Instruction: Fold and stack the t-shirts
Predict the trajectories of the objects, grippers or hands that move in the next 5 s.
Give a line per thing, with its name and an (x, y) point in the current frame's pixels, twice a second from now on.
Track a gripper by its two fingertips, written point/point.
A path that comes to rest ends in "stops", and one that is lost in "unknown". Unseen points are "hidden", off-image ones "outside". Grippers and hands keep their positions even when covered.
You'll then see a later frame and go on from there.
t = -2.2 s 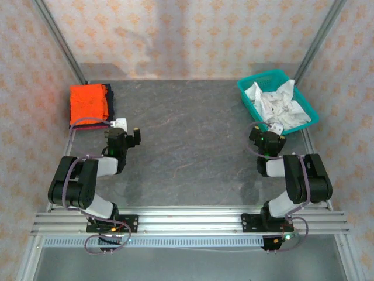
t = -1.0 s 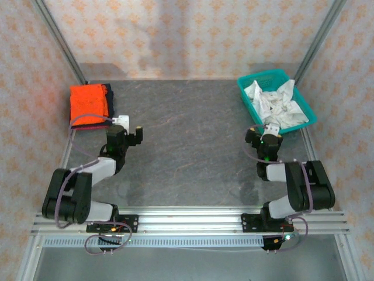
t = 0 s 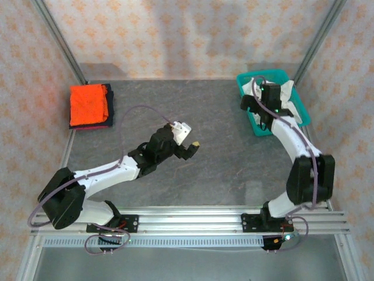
white t-shirt with daisy print: (272, 105) (277, 108) (281, 106) (284, 103) (285, 101) (284, 100) (284, 93) (253, 92) (211, 94) (183, 132) (181, 135)
teal plastic basket: (273, 101) (277, 103) (282, 101) (284, 99) stops
robot's left gripper: (181, 126)/(198, 140) (183, 127)/(200, 142) (184, 127)/(200, 143) (184, 128)/(200, 144) (186, 131)/(201, 148) (190, 131)/(206, 148) (191, 131)/(206, 148) (193, 132)/(208, 149) (179, 127)/(197, 141) (154, 127)/(176, 133) (125, 157)/(145, 147)
robot's right gripper: (244, 102)/(264, 102) (248, 112)/(250, 112) (254, 109)/(255, 109) (258, 105)/(261, 104) (260, 92)/(278, 94) (263, 98)/(271, 102) (274, 85)/(274, 85) (265, 50)/(265, 50) (215, 50)/(215, 50) (225, 80)/(241, 79) (200, 108)/(214, 105)

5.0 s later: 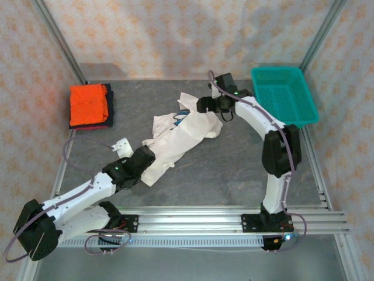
white t-shirt with daisy print: (181, 135) (181, 135) (181, 134) (176, 125) (175, 114) (184, 114) (178, 109) (178, 120) (178, 131) (178, 138) (178, 138)
robot's left gripper: (125, 158)/(145, 147) (131, 171)/(145, 158) (142, 169)/(147, 164) (136, 145)/(136, 145) (114, 99)/(114, 99) (117, 97)/(117, 97) (118, 53)/(118, 53) (97, 45)/(97, 45) (116, 154)/(119, 151) (105, 164)/(120, 149) (118, 144)/(129, 135)
robot's right gripper: (198, 109)/(212, 105) (182, 109)/(191, 106) (190, 106)/(190, 106) (199, 89)/(199, 89) (221, 61)/(221, 61) (235, 69)/(235, 69) (226, 45)/(226, 45) (238, 36)/(238, 36) (212, 144)/(214, 143) (208, 133)/(223, 129) (206, 130)/(216, 129)

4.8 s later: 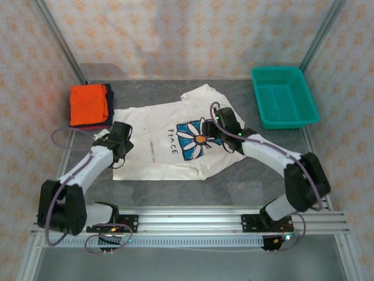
white t-shirt with daisy print: (178, 138) (178, 138) (185, 129) (188, 121) (188, 121) (188, 121) (188, 121) (188, 122) (187, 123) (186, 125) (185, 128)
robot's left gripper: (111, 155)/(125, 143) (129, 142)/(139, 135) (138, 124)/(147, 117) (137, 118)/(151, 108) (123, 125)/(133, 116) (129, 129)/(135, 124) (130, 130)/(134, 127) (128, 131)/(129, 131) (120, 149)/(121, 148) (116, 164)/(117, 163) (113, 169)/(114, 168)
robot's right gripper: (204, 127)/(215, 125) (213, 134)/(221, 135) (220, 135)/(228, 137) (217, 124)/(230, 128) (212, 125)/(226, 125) (212, 125)/(226, 125) (212, 125)/(226, 125) (211, 128)/(225, 127) (188, 142)/(202, 133) (195, 146)/(195, 146) (220, 156)/(224, 155)

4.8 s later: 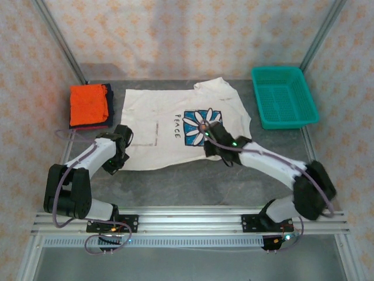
white t-shirt with daisy print: (185, 126) (185, 130) (185, 133) (185, 133) (185, 133) (187, 135) (188, 136) (188, 136) (188, 132) (189, 126) (187, 120)
robot's left gripper: (114, 166)/(115, 165) (113, 170)/(114, 169) (113, 170)/(114, 169) (113, 171)/(113, 171) (114, 170)/(114, 170) (114, 170)/(114, 170) (115, 170)/(115, 170) (115, 169)/(115, 169) (115, 169)/(115, 169) (110, 149)/(110, 149) (121, 122)/(121, 122)
robot's right gripper: (208, 145)/(208, 144) (222, 162)/(237, 160) (203, 150)/(217, 146) (205, 148)/(208, 147) (233, 155)/(233, 155) (248, 177)/(249, 177) (237, 168)/(252, 171) (233, 170)/(243, 173) (240, 166)/(240, 166) (253, 147)/(253, 147) (244, 121)/(244, 121)

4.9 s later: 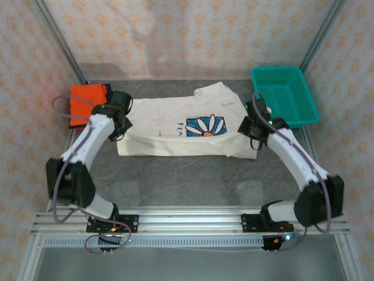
white t-shirt with daisy print: (188, 125) (184, 102) (179, 79) (180, 96) (181, 124) (183, 146) (183, 144) (186, 137) (189, 128) stops
robot's left gripper: (118, 129)/(118, 129) (124, 71)/(124, 71) (78, 43)/(78, 43) (103, 141)/(103, 141) (108, 171)/(108, 171) (96, 173)/(112, 157) (118, 141)/(126, 135) (126, 131)/(133, 126) (130, 119)/(138, 114) (125, 120)/(139, 110) (114, 148)/(130, 136)
robot's right gripper: (246, 129)/(246, 129) (237, 62)/(237, 62) (258, 33)/(258, 33) (246, 138)/(246, 138) (243, 175)/(243, 175) (241, 155)/(255, 162) (223, 129)/(229, 130) (224, 126)/(229, 128) (224, 111)/(231, 113) (231, 121)/(242, 123) (231, 173)/(237, 175)

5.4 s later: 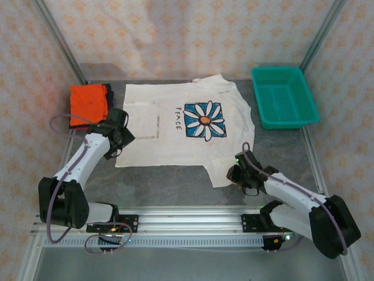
robot's left gripper: (112, 149)/(128, 137) (107, 159)/(123, 144) (110, 166)/(119, 153) (116, 167)/(121, 159) (116, 167)/(118, 163) (116, 166)/(119, 160) (116, 162)/(119, 155) (116, 163)/(116, 162) (117, 161)/(117, 161) stops
robot's right gripper: (228, 176)/(234, 178) (226, 182)/(238, 186) (230, 163)/(250, 168) (230, 164)/(249, 169) (229, 165)/(247, 171) (228, 164)/(246, 170) (228, 165)/(245, 171) (228, 165)/(245, 170) (242, 169)/(256, 177) (242, 180)/(251, 186) (240, 181)/(247, 186)

